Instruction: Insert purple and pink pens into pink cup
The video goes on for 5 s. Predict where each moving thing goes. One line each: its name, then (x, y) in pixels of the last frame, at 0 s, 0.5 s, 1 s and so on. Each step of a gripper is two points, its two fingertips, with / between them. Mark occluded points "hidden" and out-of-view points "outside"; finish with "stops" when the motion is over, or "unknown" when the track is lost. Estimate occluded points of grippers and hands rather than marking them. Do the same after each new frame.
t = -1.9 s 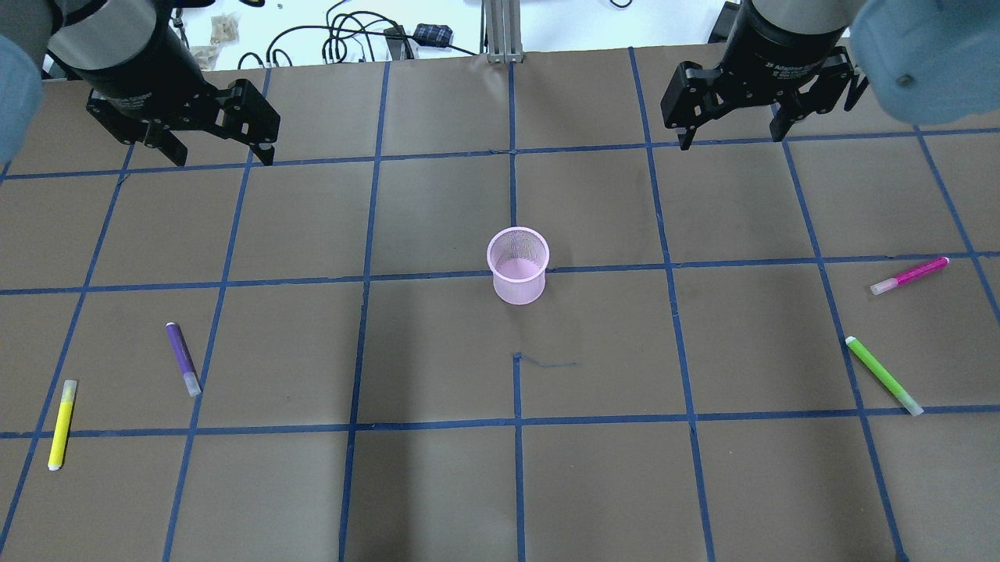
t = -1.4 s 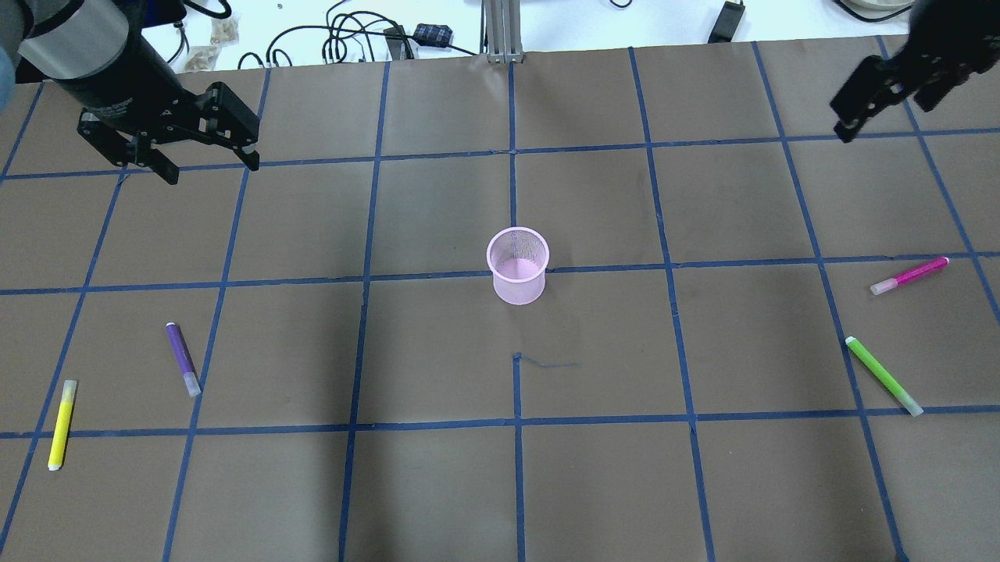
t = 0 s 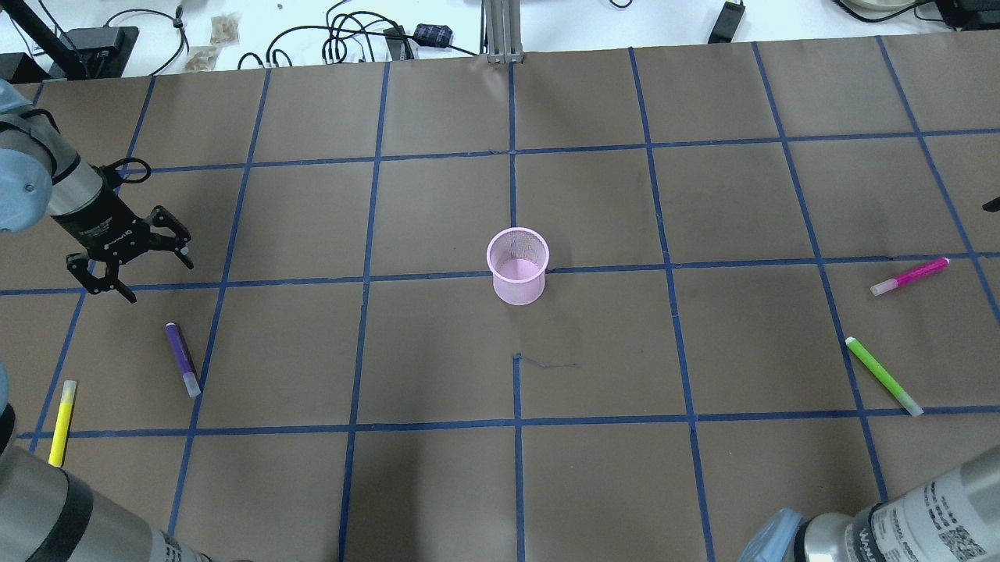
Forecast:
purple pen: (183, 359) (183, 359) (183, 359) (183, 359) (183, 359) (184, 358) (180, 350) (173, 338) (168, 321) (170, 309) (173, 300)
pink pen: (909, 276) (909, 276) (909, 275) (908, 274) (908, 270) (901, 239) (839, 193) (738, 174) (627, 180) (571, 206) (542, 236)
robot's left gripper: (135, 307)/(187, 276) (146, 336)/(198, 304) (152, 341)/(199, 313) (156, 344)/(189, 324) (158, 350)/(191, 329) (171, 344)/(183, 336) (165, 334)/(174, 328) (153, 317)/(162, 311) (151, 300)/(160, 294) (153, 279)/(163, 274) (156, 274)/(166, 269)
robot's right gripper: outside/(988, 211) (961, 274)/(941, 228) (959, 283)/(935, 238) (950, 276)/(936, 249) (944, 269)/(938, 259) (952, 243)/(947, 233) (884, 182)/(879, 172) (756, 160)/(755, 150) (649, 175)/(651, 163) (587, 206)/(590, 194) (562, 232)/(565, 220)

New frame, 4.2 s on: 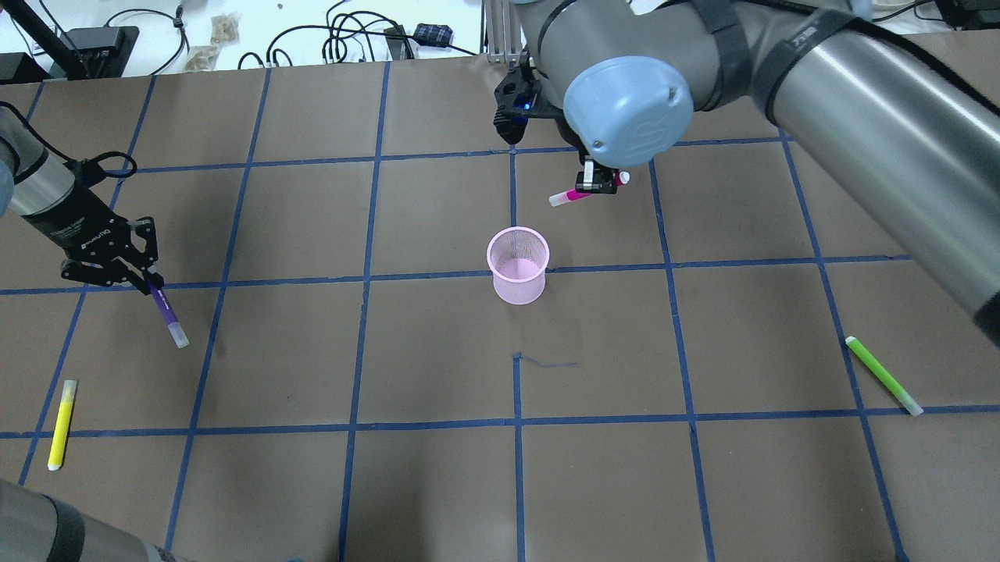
purple pen: (169, 314) (171, 305) (174, 295) (182, 277) (236, 229) (351, 184) (458, 183) (482, 213) (487, 224) (495, 231) (503, 238)
pink pen: (589, 189) (556, 221) (538, 244) (527, 260) stops
robot's left gripper: (152, 290)/(161, 284) (154, 275)/(164, 270) (157, 271)/(167, 266) (166, 251)/(176, 245) (202, 204)/(213, 199) (329, 136)/(340, 131) (432, 155)/(442, 149) (458, 188)/(467, 181) (461, 196)/(470, 190) (474, 201)/(484, 195) (481, 209)/(490, 203)
robot's right gripper: (614, 189)/(616, 178) (571, 219)/(574, 207) (559, 237)/(562, 224) (559, 236)/(570, 191) (657, 148)/(692, 85) (691, 139)/(769, 109) (677, 124)/(762, 119) (682, 132)/(768, 130) (687, 124)/(775, 122) (700, 124)/(788, 127) (701, 134)/(789, 137)

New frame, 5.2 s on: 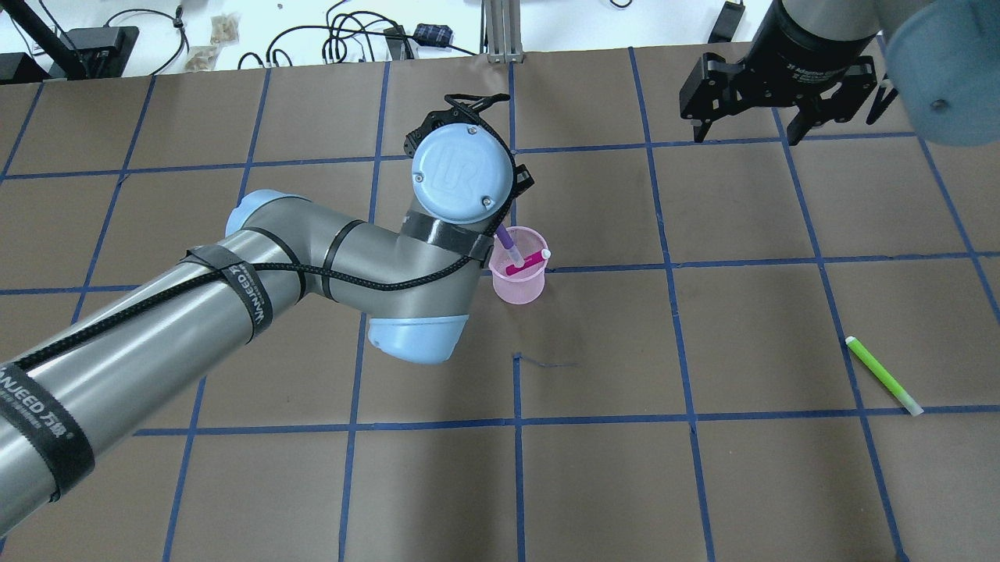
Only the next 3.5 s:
robot's left gripper: (482, 211)/(492, 205) (487, 218)/(496, 213) (485, 222)/(497, 215) (458, 223)/(499, 199) (365, 197)/(423, 173) (231, 175)/(308, 165) (207, 189)/(288, 192) (204, 187)/(283, 192)

